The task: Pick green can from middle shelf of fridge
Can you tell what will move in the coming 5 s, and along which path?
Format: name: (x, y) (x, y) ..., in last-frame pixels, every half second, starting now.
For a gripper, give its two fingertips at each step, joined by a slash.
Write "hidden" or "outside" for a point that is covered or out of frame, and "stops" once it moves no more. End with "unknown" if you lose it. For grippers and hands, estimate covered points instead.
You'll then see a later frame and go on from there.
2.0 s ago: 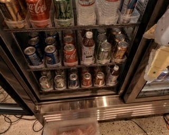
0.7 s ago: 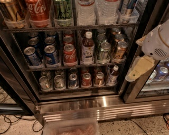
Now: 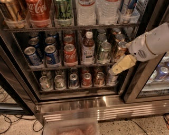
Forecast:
robot gripper: (111, 73)/(126, 45) (108, 76)/(125, 47) (101, 78)/(123, 51) (94, 80)/(121, 55) (91, 79)/(120, 56) (89, 79)/(120, 57) (84, 75)/(116, 56) (83, 72)/(116, 53) (83, 71)/(115, 52) (89, 66)/(108, 54) (98, 61)/(102, 59)

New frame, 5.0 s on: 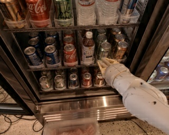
robot gripper: (98, 61)/(102, 59) (102, 61)/(104, 59) (102, 61)/(105, 59) (101, 59)/(103, 57) (100, 58)/(102, 56) (100, 58)/(102, 56) (97, 59)/(106, 54) (97, 59)/(108, 54) (96, 58)/(109, 51) (95, 56)/(111, 47) (94, 54)/(112, 43)

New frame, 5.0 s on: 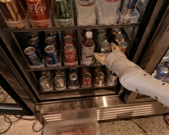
green soda can: (104, 51) (104, 52) (103, 52) (103, 51) (102, 50) (102, 46) (104, 44) (105, 47) (108, 51) (111, 56) (114, 61)
green soda can: (101, 44) (101, 44) (101, 44) (101, 43) (101, 43) (101, 44) (101, 45) (103, 48) (103, 50) (103, 51) (104, 51)
green soda can: (100, 37) (100, 37) (100, 37) (100, 37) (100, 37) (100, 37) (101, 38) (101, 41) (102, 42) (102, 43) (102, 43)
robot gripper: (94, 54)/(112, 43) (95, 53)/(111, 43) (95, 53)/(111, 44) (95, 52)/(110, 43) (94, 50)/(108, 41) (95, 45)/(110, 36) (97, 42)/(112, 32) (98, 45)/(113, 34) (100, 49)/(115, 39) (103, 55)/(119, 44) (106, 61)/(122, 49)

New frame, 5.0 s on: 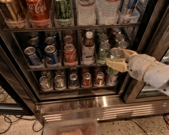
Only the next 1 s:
green soda can: (114, 61) (105, 72) (95, 82)
robot gripper: (106, 61)/(122, 49) (97, 72)/(111, 59) (87, 83)/(101, 68)

